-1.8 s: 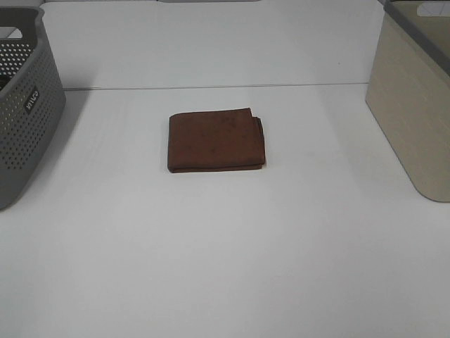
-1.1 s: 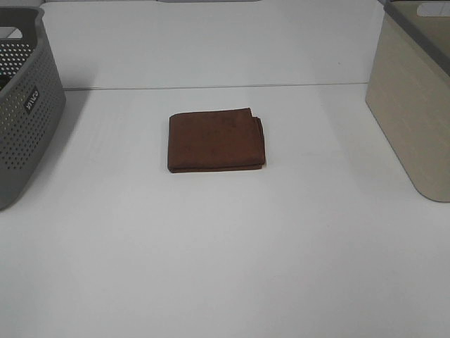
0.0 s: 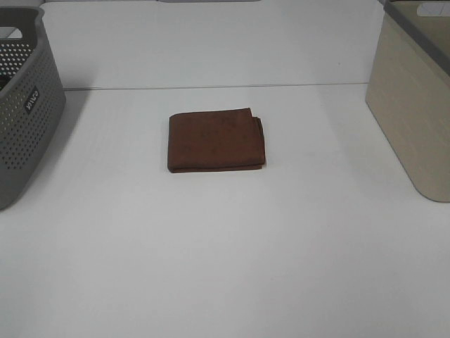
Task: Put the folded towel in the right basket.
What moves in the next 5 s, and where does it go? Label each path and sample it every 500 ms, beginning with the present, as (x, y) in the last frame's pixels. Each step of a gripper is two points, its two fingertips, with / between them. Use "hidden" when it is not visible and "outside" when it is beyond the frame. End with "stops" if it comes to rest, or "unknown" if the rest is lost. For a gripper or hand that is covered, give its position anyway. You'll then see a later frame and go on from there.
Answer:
black robot gripper: outside outside outside outside outside outside outside outside outside (299, 44)/(336, 46) (277, 74)/(310, 79)

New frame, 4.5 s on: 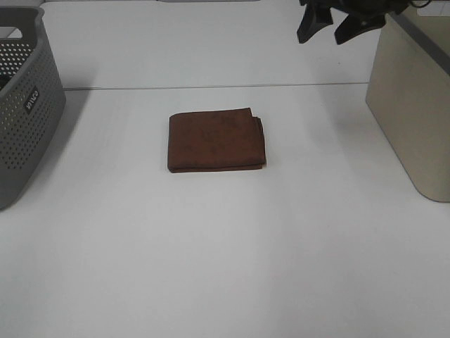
folded brown towel: (216, 141) (216, 141) (216, 141) (216, 141) (220, 127) (241, 81) (273, 17) hidden hidden hidden hidden
black robot gripper: (301, 42)/(338, 44) (278, 72)/(312, 77) (255, 102)/(286, 110) (235, 131)/(261, 141) (238, 119)/(249, 119) (237, 92)/(244, 92) outside outside outside outside outside

